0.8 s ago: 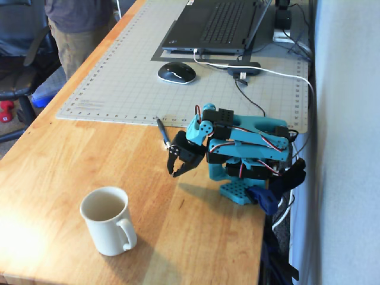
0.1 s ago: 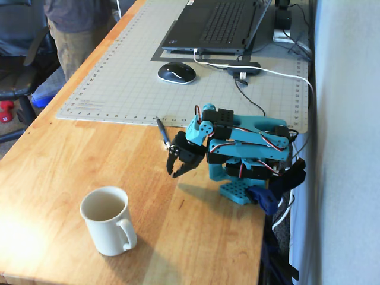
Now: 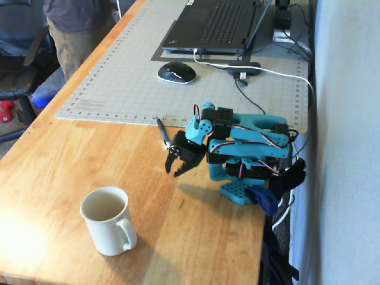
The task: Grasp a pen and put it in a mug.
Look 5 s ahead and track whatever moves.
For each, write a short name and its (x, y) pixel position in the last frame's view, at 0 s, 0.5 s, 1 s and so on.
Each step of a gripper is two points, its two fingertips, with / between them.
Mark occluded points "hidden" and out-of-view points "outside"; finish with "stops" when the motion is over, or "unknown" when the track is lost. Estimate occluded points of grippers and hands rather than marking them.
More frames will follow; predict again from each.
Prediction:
blue and black pen: (164, 134) (164, 134) (164, 134) (164, 134) (164, 134) (160, 133) (141, 129) (122, 125) (95, 121) (67, 139) (75, 172)
gripper: (173, 177)/(169, 175) (164, 161)/(148, 163) (159, 134)/(145, 139) (174, 126)/(160, 131) (169, 130)/(156, 135) (169, 130)/(159, 133) (169, 129)/(167, 130) (139, 116)/(137, 117) (95, 122)/(94, 124) (61, 131)/(61, 133) (74, 173)/(75, 175)

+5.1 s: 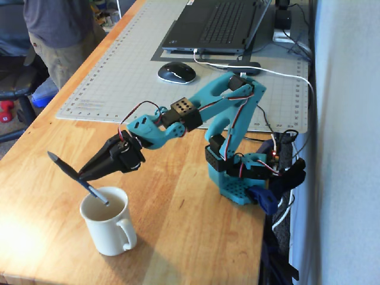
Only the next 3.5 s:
blue and black pen: (78, 179) (90, 194) (97, 215) stops
gripper: (77, 176)/(77, 178) (90, 193)/(90, 195) (86, 185)/(89, 192) (88, 132)/(88, 132) (130, 136)/(130, 136) (161, 170)/(161, 170) (163, 174)/(163, 174) (173, 178)/(173, 178)

